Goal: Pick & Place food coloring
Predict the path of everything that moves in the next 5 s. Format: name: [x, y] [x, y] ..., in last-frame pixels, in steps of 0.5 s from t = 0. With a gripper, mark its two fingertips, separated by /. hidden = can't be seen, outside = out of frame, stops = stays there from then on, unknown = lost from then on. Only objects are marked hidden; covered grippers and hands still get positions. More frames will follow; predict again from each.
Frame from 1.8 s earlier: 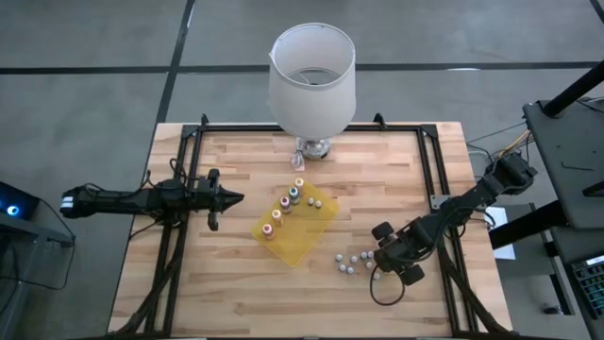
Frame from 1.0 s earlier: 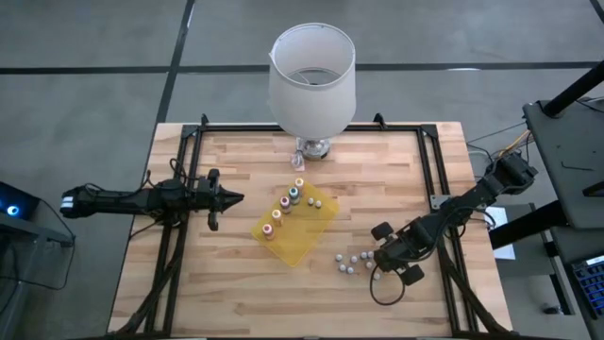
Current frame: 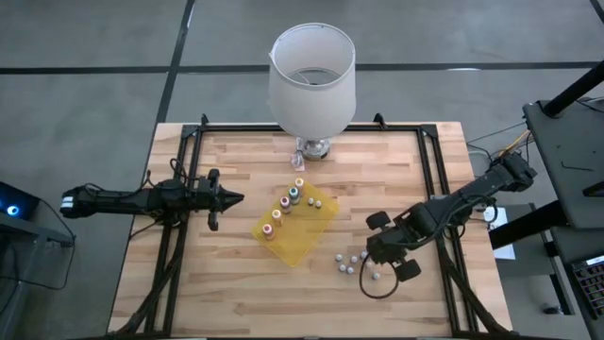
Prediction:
robot's right gripper: [381, 256]/[380, 254] [362, 260]/[361, 258] [336, 251]/[336, 249] [323, 225]/[323, 223] [321, 206]/[321, 204] [311, 215]/[311, 213] [309, 213]/[309, 211] [315, 212]/[315, 210] [314, 214]/[314, 209] [314, 213]/[315, 206] [313, 211]/[314, 203]

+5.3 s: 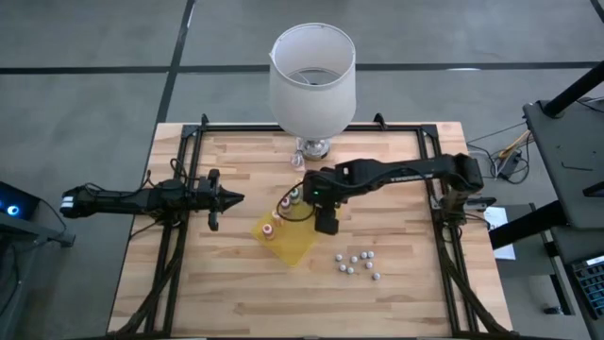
robot's right gripper: [316, 213]/[316, 205] [329, 227]/[327, 217] [339, 255]/[334, 245] [351, 270]/[346, 260] [379, 266]/[372, 256] [391, 273]/[382, 260] [392, 285]/[382, 273] [388, 286]/[379, 274] [384, 284]/[375, 273] stops

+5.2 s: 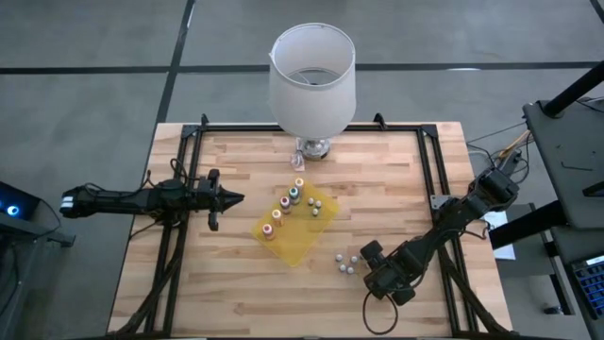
robot's right gripper: [380, 282]/[373, 273] [378, 279]/[376, 276] [377, 288]/[375, 285] [357, 280]/[356, 277] [340, 270]/[339, 266] [322, 239]/[322, 236] [319, 214]/[318, 211] [320, 214]/[320, 211] stops

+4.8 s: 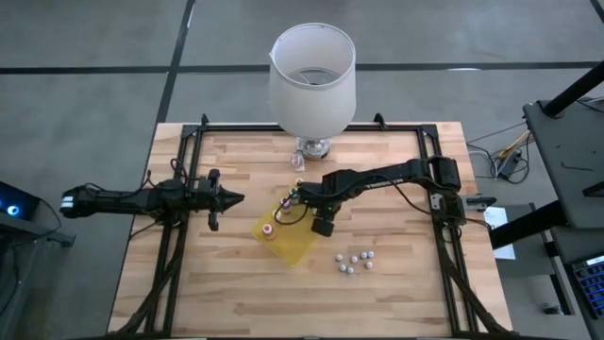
robot's right gripper: [323, 214]/[324, 212] [323, 215]/[324, 213] [323, 213]/[324, 211] [323, 214]/[325, 210] [323, 215]/[325, 209] [322, 216]/[324, 209] [323, 212]/[325, 205] [328, 222]/[329, 213] [337, 249]/[337, 238] [346, 267]/[345, 256] [346, 260]/[344, 249]

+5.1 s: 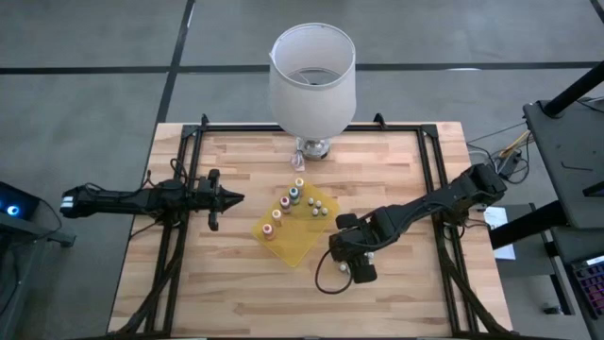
robot's right gripper: [345, 261]/[342, 250] [339, 261]/[336, 250] [338, 259]/[336, 249] [340, 259]/[338, 249] [339, 260]/[337, 250] [340, 259]/[338, 253] [337, 257]/[336, 254] [325, 249]/[325, 246] [320, 232]/[320, 229] [322, 226]/[323, 223] [315, 218]/[317, 216]

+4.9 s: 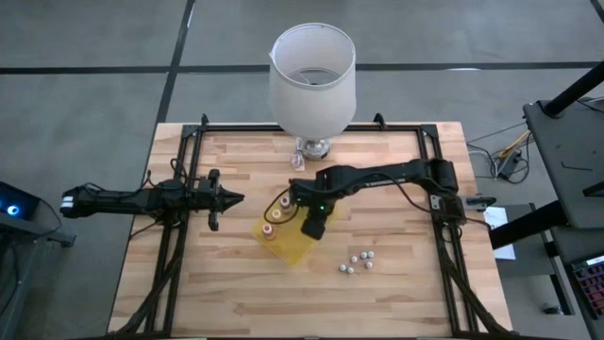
robot's right gripper: [315, 220]/[316, 218] [321, 217]/[323, 215] [322, 219]/[323, 217] [323, 218]/[324, 216] [322, 218]/[323, 215] [321, 218]/[323, 215] [321, 218]/[326, 213] [324, 221]/[327, 215] [336, 248]/[336, 237] [364, 257]/[361, 244] [374, 259]/[370, 246]

